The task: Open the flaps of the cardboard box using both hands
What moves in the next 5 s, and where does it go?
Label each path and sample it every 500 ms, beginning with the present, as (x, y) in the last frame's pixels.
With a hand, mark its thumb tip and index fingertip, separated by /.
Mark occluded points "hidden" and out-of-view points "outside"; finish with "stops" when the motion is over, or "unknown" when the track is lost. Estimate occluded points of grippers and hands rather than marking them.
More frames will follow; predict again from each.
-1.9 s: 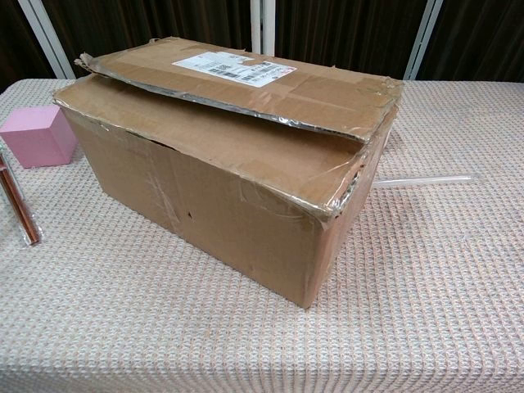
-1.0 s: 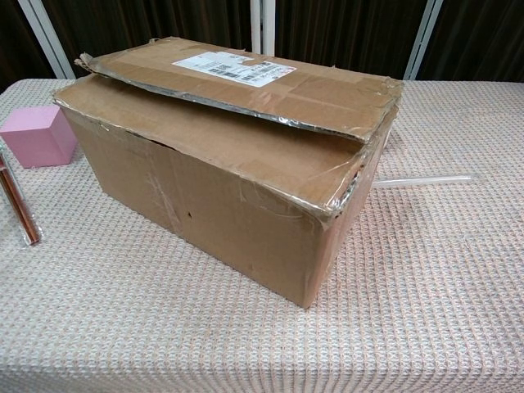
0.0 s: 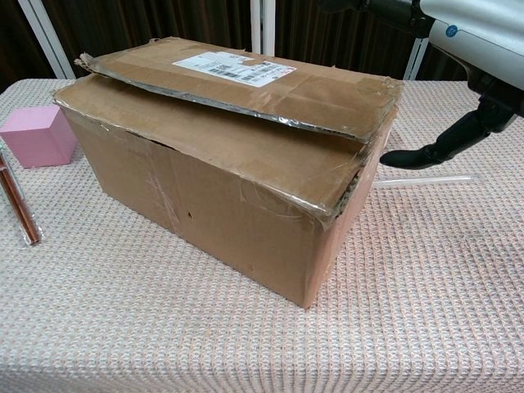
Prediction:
brown cardboard box: (232, 153) (232, 153) (235, 145) (238, 138) (234, 153) (234, 153) (234, 153) (234, 153) (232, 154) (228, 155) (227, 142)
left robot hand: outside outside outside outside outside outside (160, 18)/(176, 0) (235, 56)/(245, 46) (237, 63)/(242, 54) (240, 57)/(239, 52) outside
right robot hand: (382, 160)/(321, 6) (359, 147)/(299, 9) (362, 87)/(318, 4) (408, 10)/(377, 0) outside outside outside outside outside outside outside

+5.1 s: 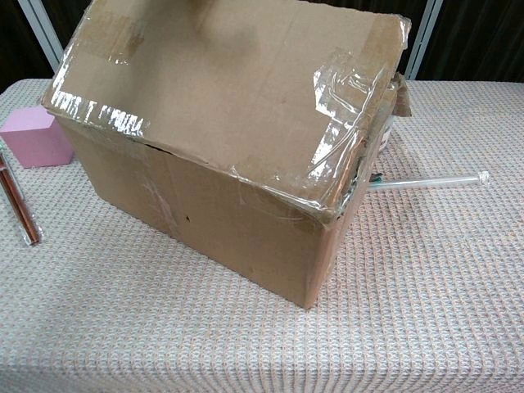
brown cardboard box: (227, 138) (219, 133) (209, 140) (212, 166) (216, 182) (216, 182) (216, 182) (215, 180) (205, 175) (197, 168) (193, 165)
left robot hand: outside outside outside outside (156, 66)/(178, 3) (170, 86)/(203, 1) (189, 116)/(236, 28) (195, 133)/(256, 45) (189, 111)/(251, 20) outside outside

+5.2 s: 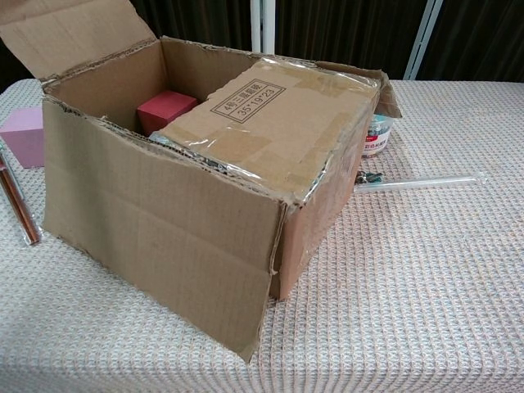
brown cardboard box: (192, 165) (198, 173) (198, 173) (198, 173) (198, 173) (202, 173) (206, 169) (208, 168) (208, 172) (215, 176) (218, 178)
right robot hand: outside outside outside outside (234, 78)/(182, 74) (240, 80)/(209, 91) outside outside outside outside outside

